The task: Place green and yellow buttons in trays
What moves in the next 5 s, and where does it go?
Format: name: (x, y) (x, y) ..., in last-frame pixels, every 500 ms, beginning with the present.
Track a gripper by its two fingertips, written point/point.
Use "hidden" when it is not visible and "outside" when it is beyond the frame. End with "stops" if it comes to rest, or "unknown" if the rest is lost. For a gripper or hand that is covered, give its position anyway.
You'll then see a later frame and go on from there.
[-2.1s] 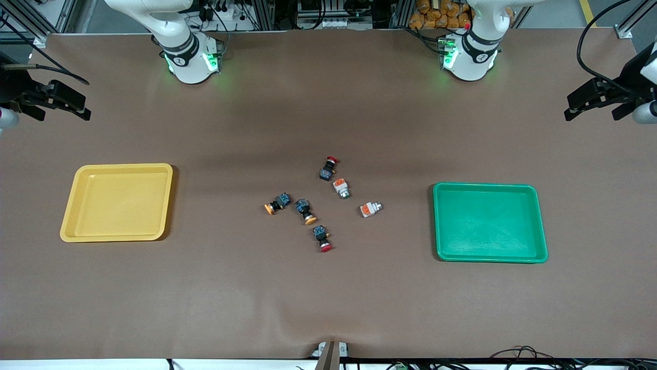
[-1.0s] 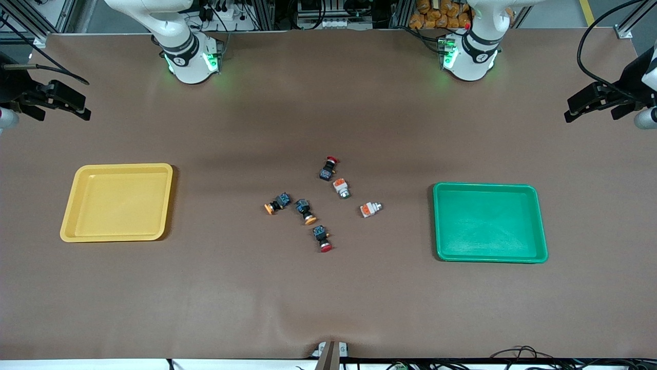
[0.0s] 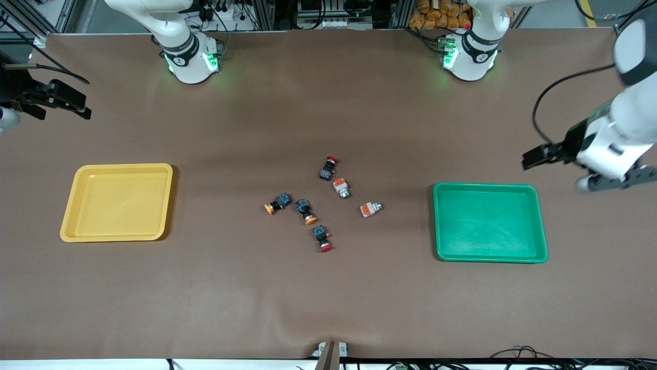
robot's left gripper: (524, 168)/(561, 162) (473, 194)/(505, 185) (427, 205)/(457, 193) (403, 207)/(432, 194) (382, 209)/(409, 195) (367, 213)/(392, 200) (360, 211)/(385, 199) (362, 216)/(386, 204) (358, 217)/(382, 207) (359, 216)/(377, 208) (362, 220)/(379, 213)
robot's right gripper: (47, 116)/(89, 116) (47, 116)/(89, 115) (47, 115)/(89, 115) (47, 115)/(89, 115) (46, 115)/(88, 115) (46, 116)/(88, 116) (50, 120)/(91, 119) (76, 143)/(113, 143) (108, 146)/(143, 155) (167, 164)/(194, 181) (212, 174)/(233, 198)

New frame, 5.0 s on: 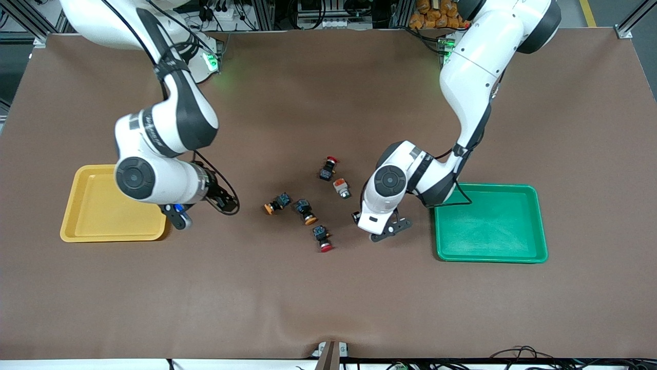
white and orange push button: hidden hidden (450, 237) (494, 233) (512, 228) hidden (506, 230) stops
yellow-capped black push button: (277, 203) (277, 203) (277, 203) (276, 203) (257, 198) (194, 189) (132, 190) (105, 199) (109, 203) (109, 203) hidden
robot's left gripper: (363, 221)/(379, 213) (389, 234)/(406, 224) (450, 246)/(467, 236) (489, 240)/(504, 229) (503, 236)/(521, 224) (478, 240)/(501, 226) (413, 231)/(437, 217) (371, 221)/(395, 209) (344, 210)/(368, 198) (328, 196)/(351, 184) (330, 192)/(345, 185)
robot's right gripper: (214, 175)/(234, 199) (250, 190)/(265, 214) (266, 196)/(280, 218) (274, 195)/(283, 209) (259, 192)/(267, 200) (194, 183)/(205, 190) (126, 187)/(138, 190) (99, 199)/(110, 200) (93, 203)/(112, 203) (95, 197)/(121, 200) (123, 188)/(148, 195)

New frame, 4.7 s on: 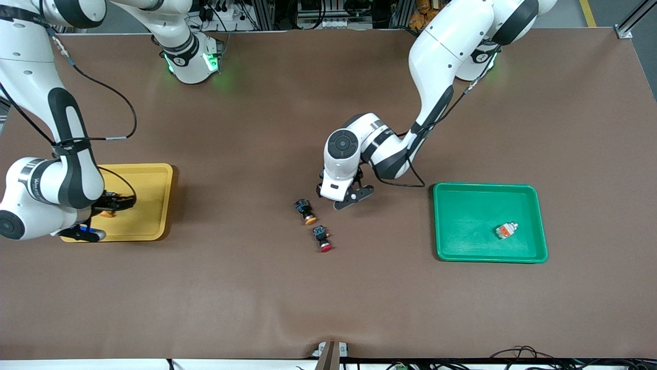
yellow-capped black push button: (305, 212) (305, 212) (305, 212) (305, 212) (305, 212) (305, 212) (305, 212) (306, 211) (301, 209) (250, 206) (184, 203)
robot's left gripper: (327, 195)/(350, 183) (334, 192)/(344, 187) (361, 210)/(371, 203) (419, 226)/(430, 219) (464, 224)/(475, 217) (471, 225)/(482, 218) (466, 229)/(487, 214) (476, 235)/(500, 218) (515, 238)/(540, 217) (535, 207)/(568, 191) (548, 183)/(587, 171)
robot's right gripper: (105, 193)/(131, 198) (135, 187)/(159, 196) (169, 187)/(192, 198) (205, 198)/(229, 208) (251, 208)/(278, 212) (274, 207)/(300, 208) (288, 206)/(314, 206) (292, 209)/(315, 209) (296, 210)/(306, 210) (245, 202)/(256, 204) (178, 198)/(188, 199)

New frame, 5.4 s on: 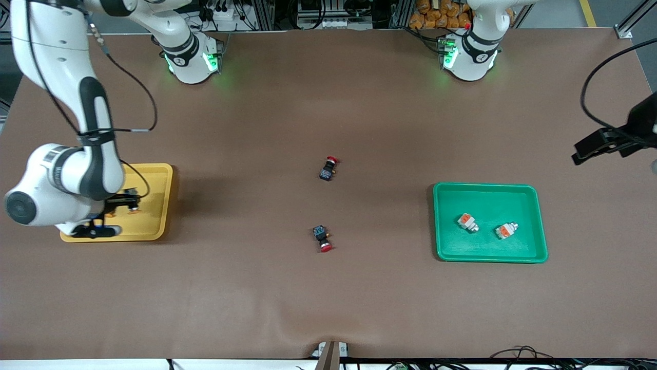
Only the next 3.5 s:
robot's left gripper: (575, 164)/(617, 155) (585, 149)/(627, 142) (574, 132)/(617, 125) (561, 130)/(604, 124) (560, 126)/(604, 121) (559, 118)/(602, 113) stops
robot's right gripper: (130, 198)/(139, 198) (126, 197)/(142, 196) (118, 201)/(146, 196) (97, 193)/(131, 183) (89, 174)/(128, 170) (55, 155)/(92, 156) (59, 129)/(98, 131) (58, 122)/(96, 127)

